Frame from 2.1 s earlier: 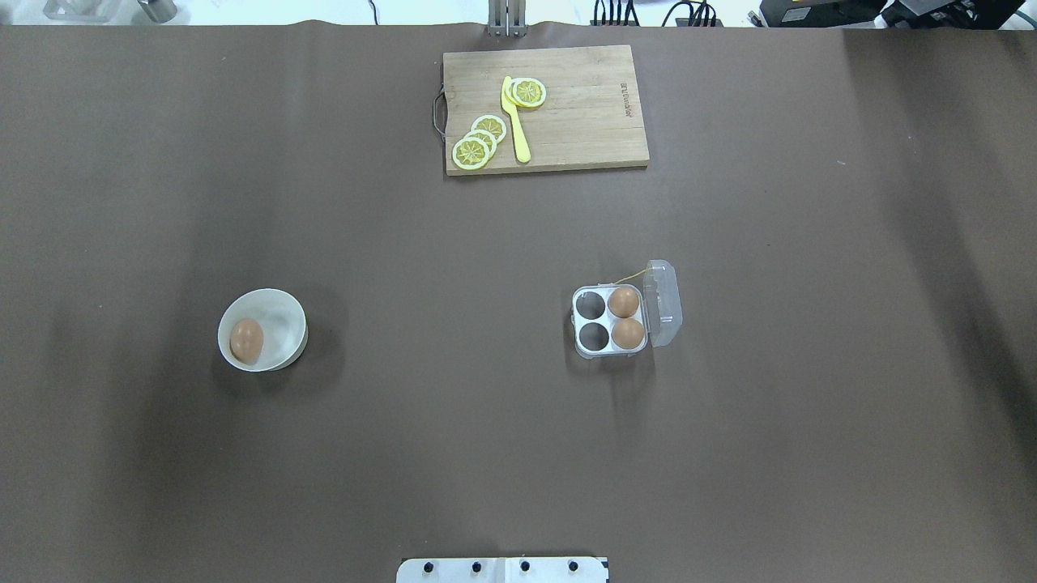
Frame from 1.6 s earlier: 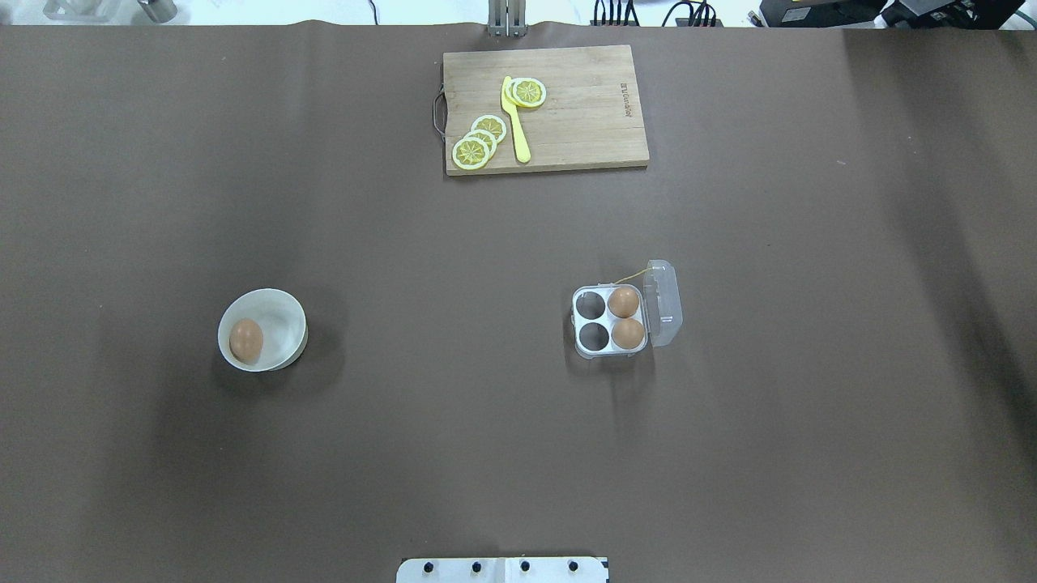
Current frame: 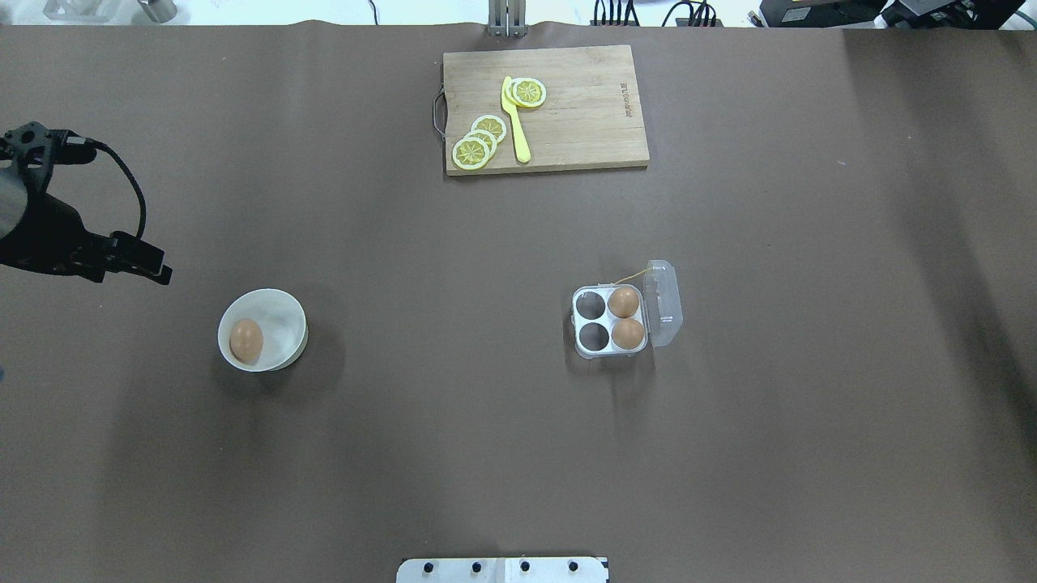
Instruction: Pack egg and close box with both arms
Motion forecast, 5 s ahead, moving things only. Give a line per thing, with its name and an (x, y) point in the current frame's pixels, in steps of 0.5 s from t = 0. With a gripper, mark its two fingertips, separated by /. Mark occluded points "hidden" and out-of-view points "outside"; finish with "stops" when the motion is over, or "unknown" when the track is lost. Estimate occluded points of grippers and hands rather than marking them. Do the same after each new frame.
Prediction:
robot's left gripper: (105, 275)/(167, 277) (151, 295)/(211, 299) (203, 301)/(256, 305) (216, 305)/(264, 310) (224, 309)/(271, 314) (230, 318)/(276, 323) (231, 325)/(275, 330) (233, 333)/(276, 338) (230, 336)/(273, 341) (231, 335)/(274, 340) (239, 334)/(282, 339)

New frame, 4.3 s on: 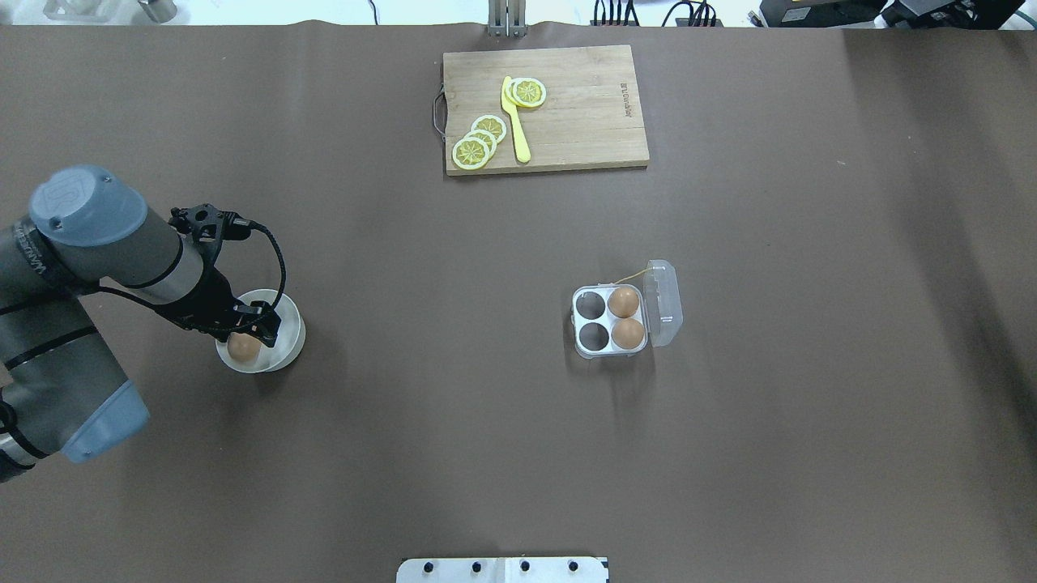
robot's left gripper: (230, 336)/(273, 341) (234, 335)/(277, 340) (243, 334)/(286, 339) (245, 339)/(285, 345) (248, 340)/(281, 345) (239, 338)/(286, 345) (238, 339)/(285, 346) (226, 347)/(271, 355) (230, 355)/(271, 362) stops

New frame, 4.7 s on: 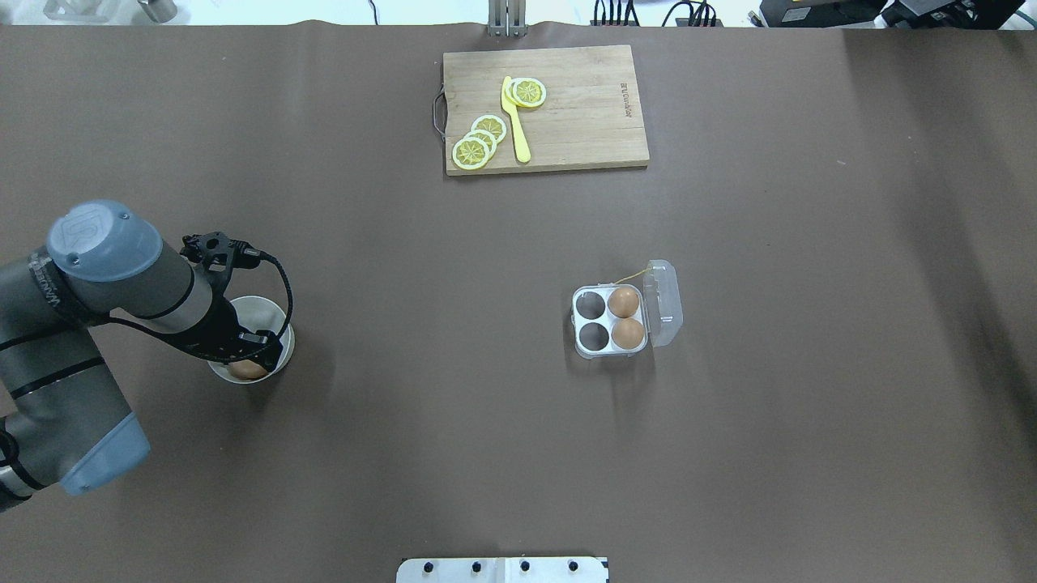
brown egg: (248, 364) (259, 346) (270, 327) (281, 308) (313, 260) (376, 211) (438, 200) (493, 208) (531, 219) (561, 223) (577, 241)
robot's left gripper: (234, 360)/(273, 367) (236, 360)/(274, 367) (237, 344)/(275, 351) (265, 306)/(304, 312) (301, 248)/(341, 251) (361, 210)/(401, 206) (424, 192)/(461, 181) (476, 213)/(514, 201) (516, 222)/(555, 210) (547, 226)/(586, 215) (564, 241)/(602, 231)

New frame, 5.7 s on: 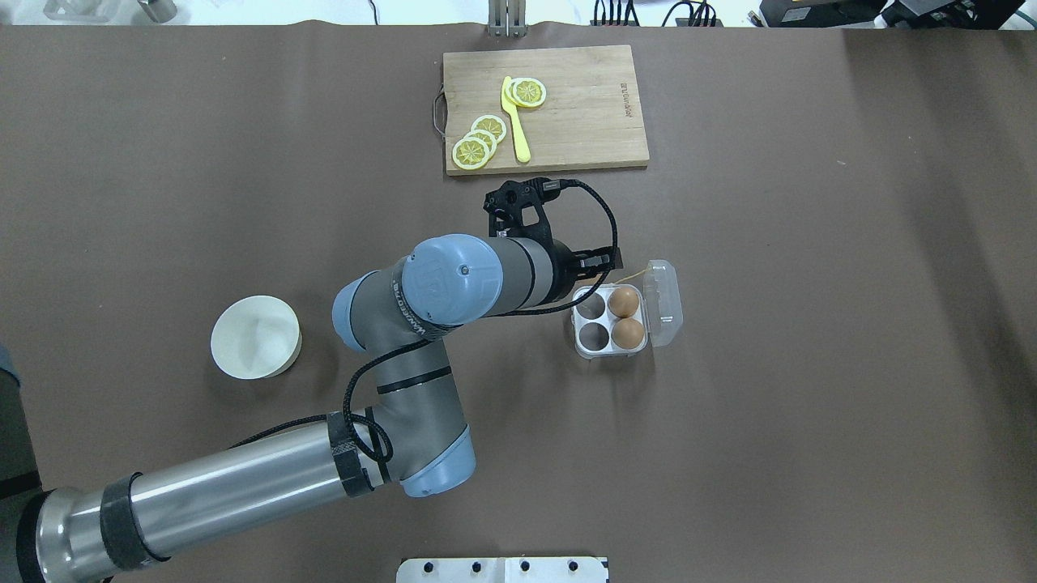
brown egg: (588, 274) (590, 285) (591, 296) stops
robot's left gripper: (572, 270)/(611, 262) (575, 278)/(615, 271) (578, 290)/(619, 284) (575, 295)/(623, 288) (576, 291)/(624, 284) (519, 257)/(566, 250) (392, 193)/(441, 184) (234, 140)/(280, 135) (123, 158)/(166, 161) (62, 170)/(103, 178) (48, 166)/(89, 174)
robot's right gripper: outside outside outside outside outside outside (978, 194)/(1028, 183) (881, 246)/(903, 234) (797, 271)/(818, 253) (739, 280)/(759, 259) (696, 308)/(715, 284)

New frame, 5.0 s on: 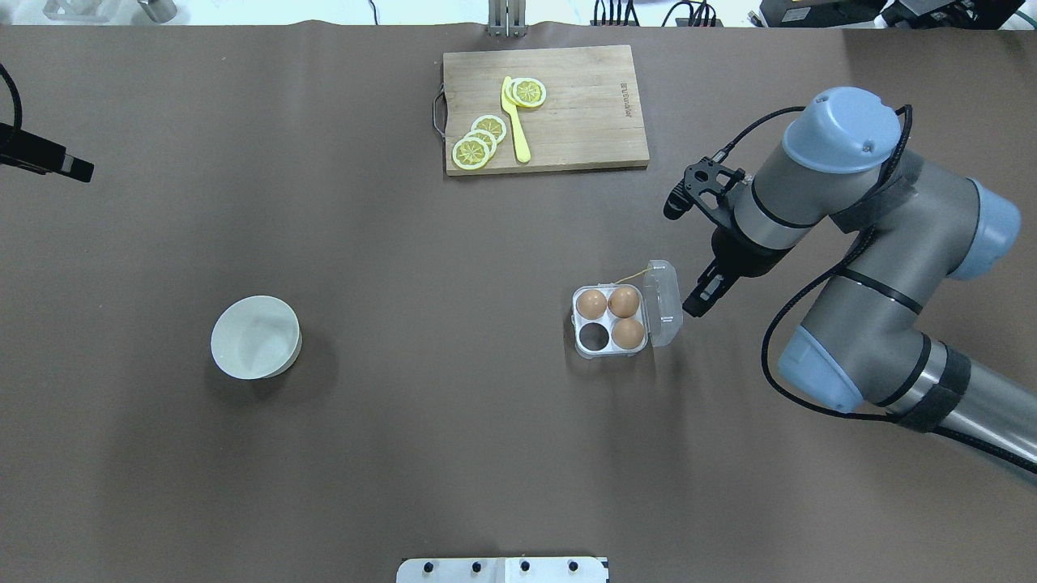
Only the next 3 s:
robot's left gripper: (49, 167)/(90, 174) (42, 162)/(82, 169) (38, 162)/(79, 168) (8, 157)/(51, 163) outside/(9, 181) outside outside
robot's right gripper: (698, 307)/(717, 283) (656, 319)/(677, 294) (653, 293)/(687, 258) (752, 224)/(800, 194) (853, 171)/(914, 150) (923, 142)/(993, 119) (983, 137)/outside

